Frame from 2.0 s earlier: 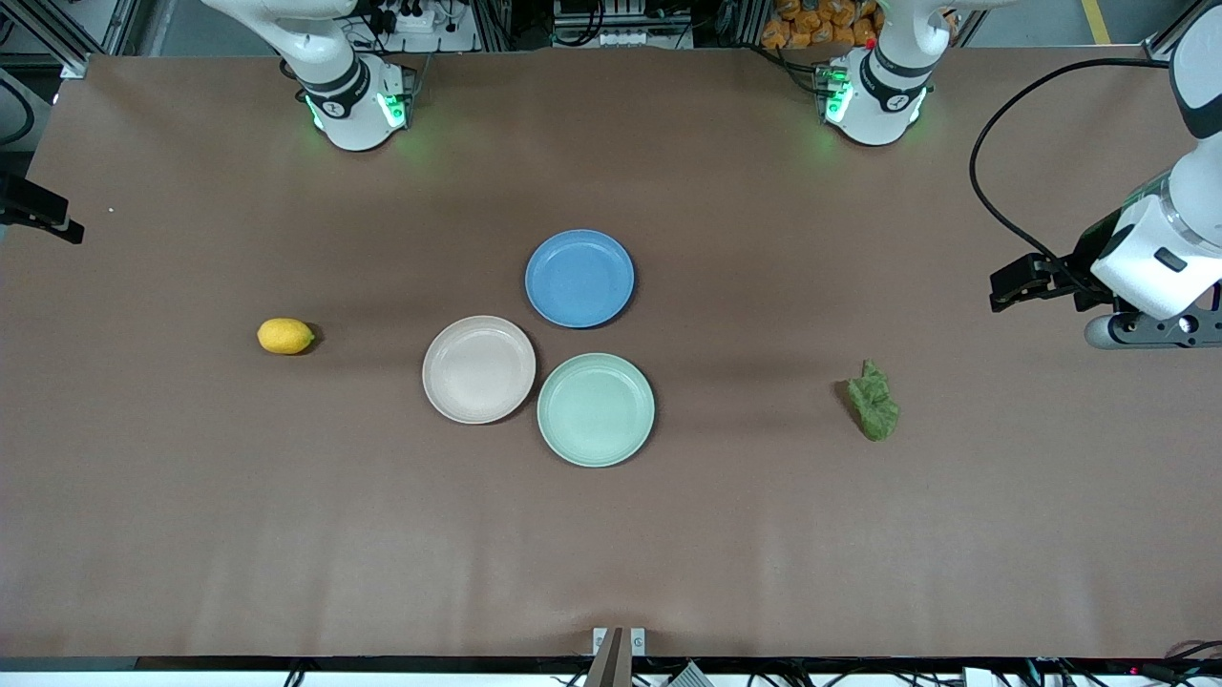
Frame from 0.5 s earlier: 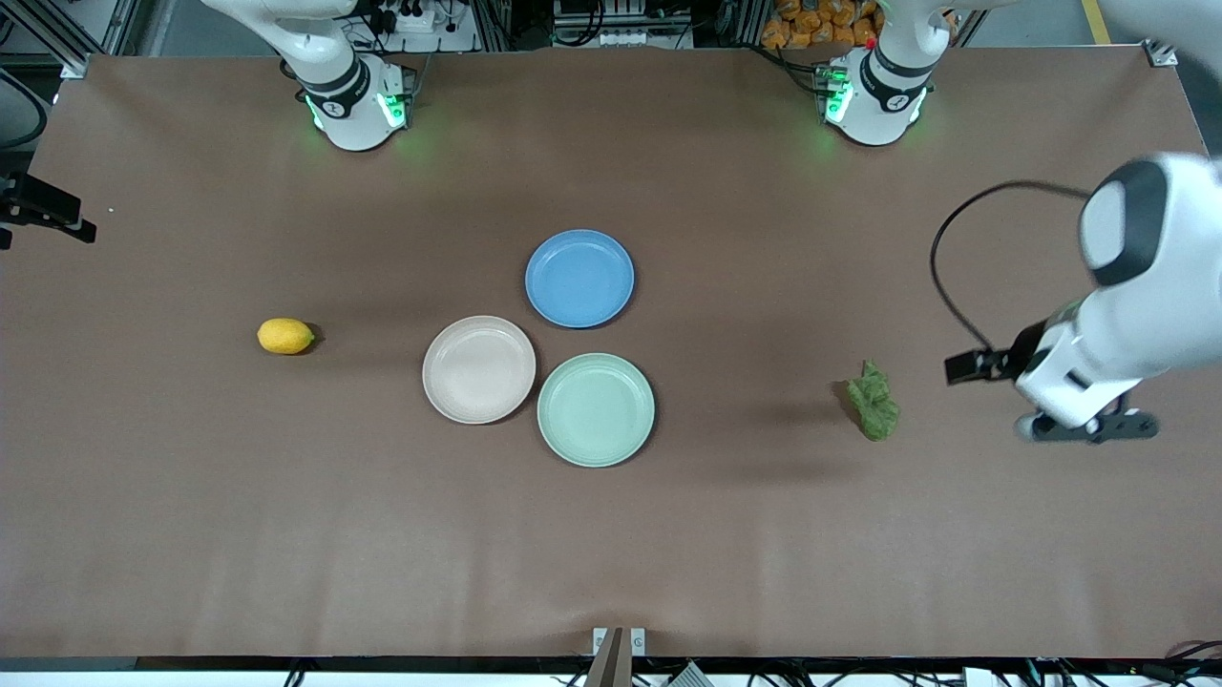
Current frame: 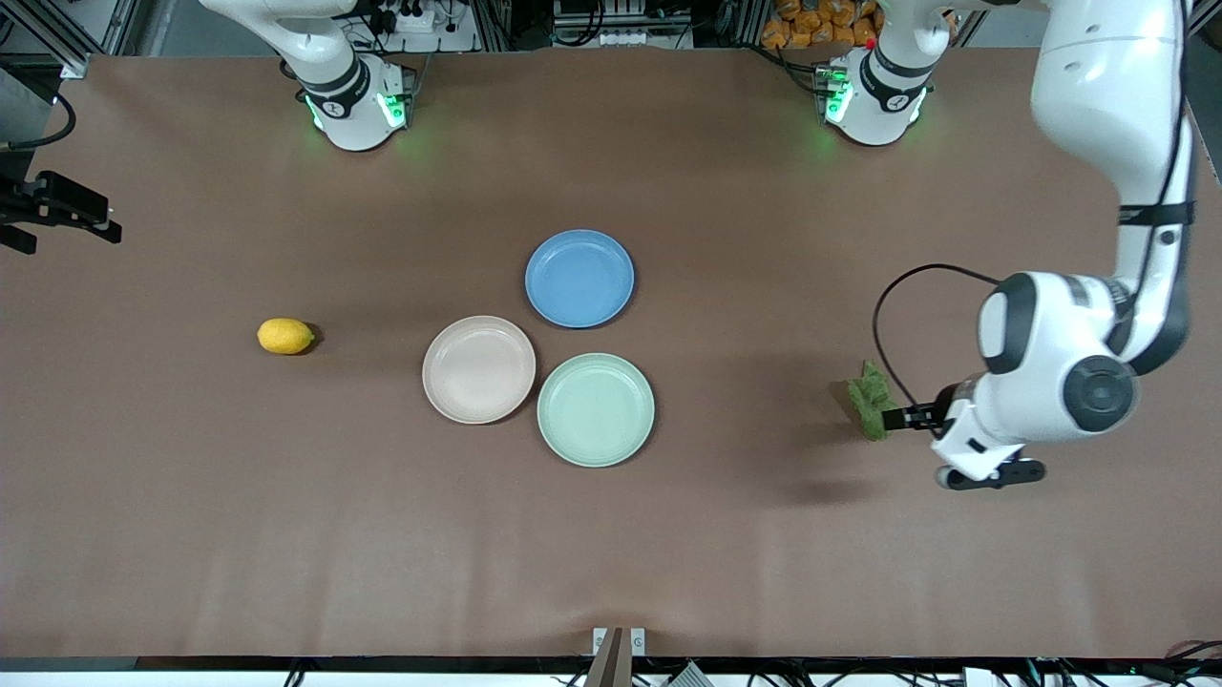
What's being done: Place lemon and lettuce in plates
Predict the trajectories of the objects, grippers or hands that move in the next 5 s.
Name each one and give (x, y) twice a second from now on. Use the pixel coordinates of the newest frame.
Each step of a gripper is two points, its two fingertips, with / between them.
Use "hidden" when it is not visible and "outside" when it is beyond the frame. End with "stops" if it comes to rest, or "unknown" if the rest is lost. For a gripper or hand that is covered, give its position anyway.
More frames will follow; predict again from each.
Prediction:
green lettuce leaf: (873, 401) (873, 401) (873, 401) (873, 401) (873, 401) (852, 401) (777, 385) (702, 368) (666, 368) (649, 375) (633, 392)
robot's left gripper: (891, 422)/(947, 415) (859, 428)/(909, 421) (845, 425)/(893, 419) (860, 426)/(883, 423) (867, 426)/(868, 426) (843, 430)/(844, 430) (761, 409)/(762, 409) (695, 388)/(696, 387) (664, 383)/(665, 382) (651, 392)/(652, 392) (638, 410)/(638, 410)

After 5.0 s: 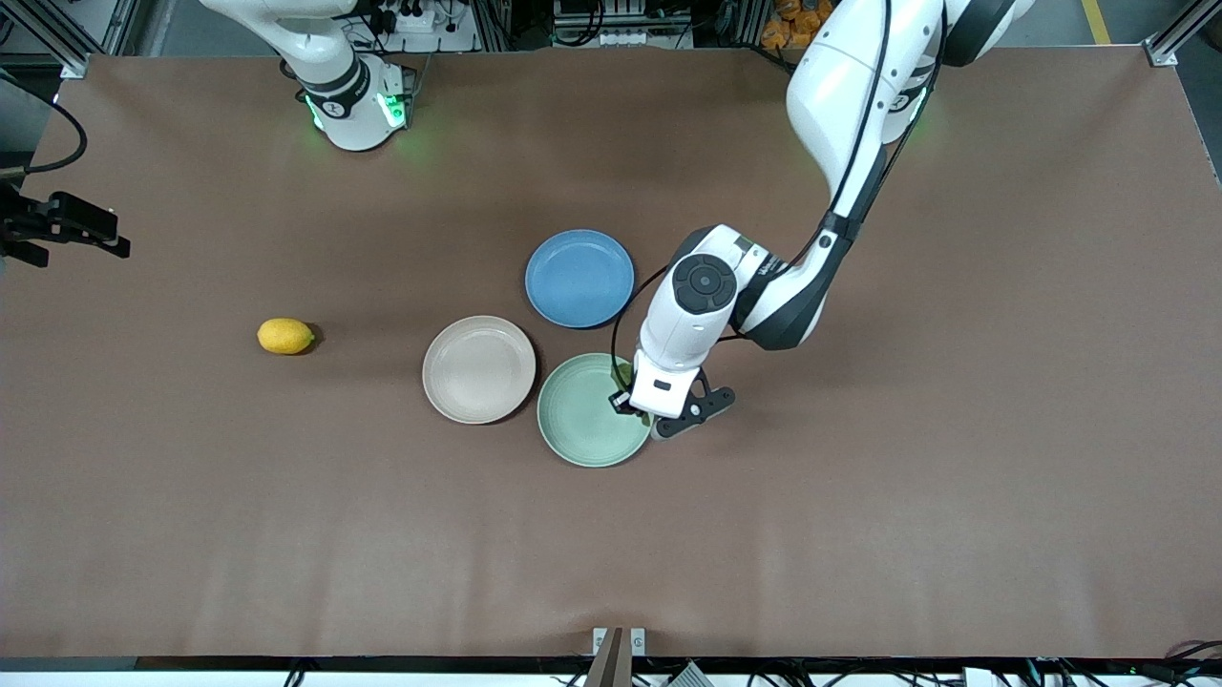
green lettuce leaf: (632, 393) (620, 407) (611, 410) (605, 413) (598, 417) stops
robot's left gripper: (637, 411)/(638, 411) (624, 427)/(625, 427) (616, 426)/(620, 424) (602, 436)/(638, 418) (618, 432)/(665, 413) (647, 424)/(697, 410) (704, 419)/(757, 411) (746, 412)/(800, 405) (818, 403)/(877, 401) (870, 382)/(932, 383) (911, 376)/(976, 375)
robot's right gripper: (49, 259)/(124, 250) (49, 259)/(124, 250) (49, 259)/(125, 250) (84, 284)/(153, 277) (55, 266)/(128, 259) (92, 275)/(157, 270) (124, 297)/(181, 297) (192, 299)/(242, 306) (240, 320)/(284, 332) (257, 323)/(299, 336) (267, 323)/(305, 336)

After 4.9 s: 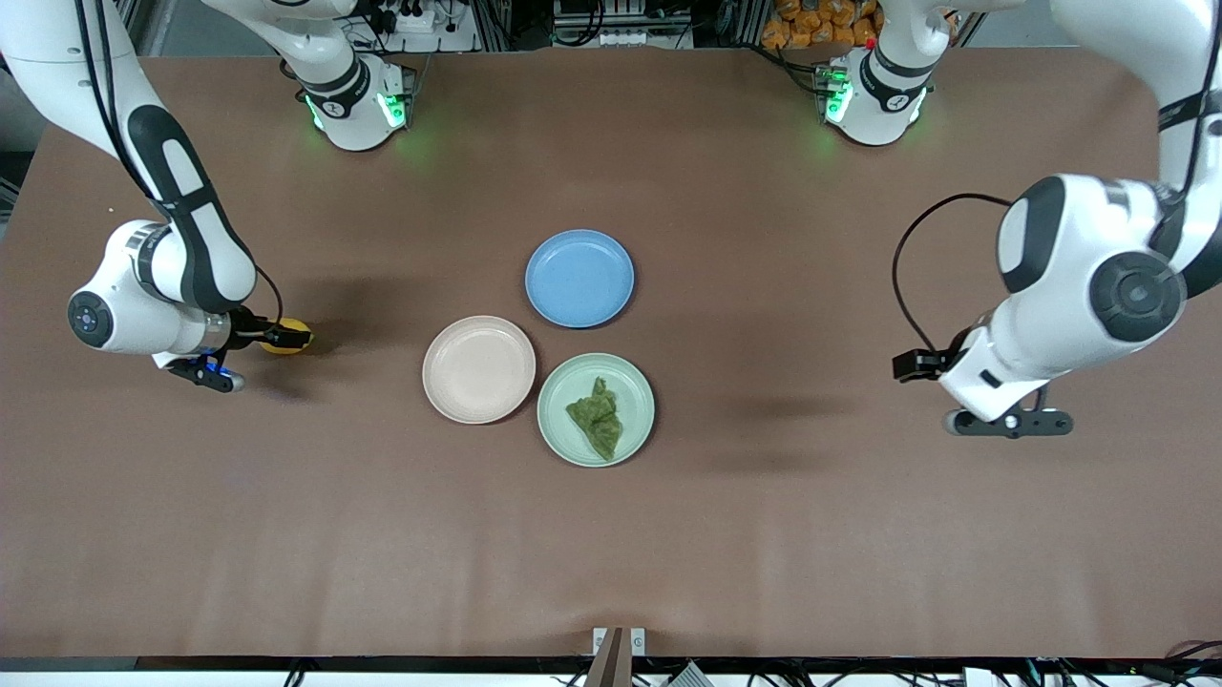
yellow lemon: (284, 336) (318, 339) (352, 342) (387, 346) (427, 354) (467, 362) stops
robot's left gripper: (905, 377)/(970, 376) (945, 373)/(1013, 369) (974, 370)/(1045, 363) (1005, 353)/(1079, 345) (1029, 311)/(1108, 304) (1050, 291)/(1129, 285) (1043, 281)/(1122, 276) stops
robot's right gripper: (265, 323)/(305, 336) (270, 326)/(306, 339) (303, 326)/(340, 341) (373, 328)/(409, 353) (429, 332)/(459, 366) (451, 333)/(478, 375) (433, 333)/(467, 371) (389, 341)/(429, 373) (356, 348)/(399, 375) (304, 355)/(350, 377) (257, 351)/(303, 371)

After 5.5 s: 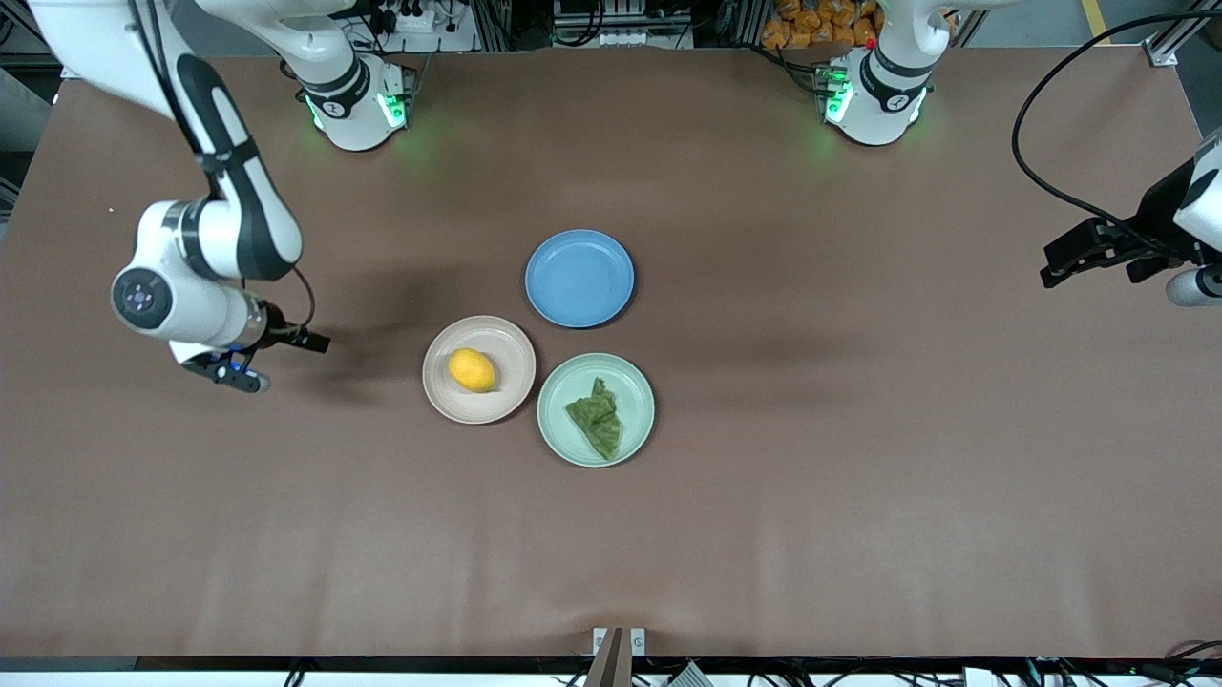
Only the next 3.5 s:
robot's right gripper: (275, 326)/(322, 343) (267, 299)/(315, 314) (244, 283)/(293, 300) (205, 261)/(264, 276) (143, 234)/(216, 241) (81, 220)/(159, 224) (44, 224)/(127, 229) (39, 238)/(117, 237)

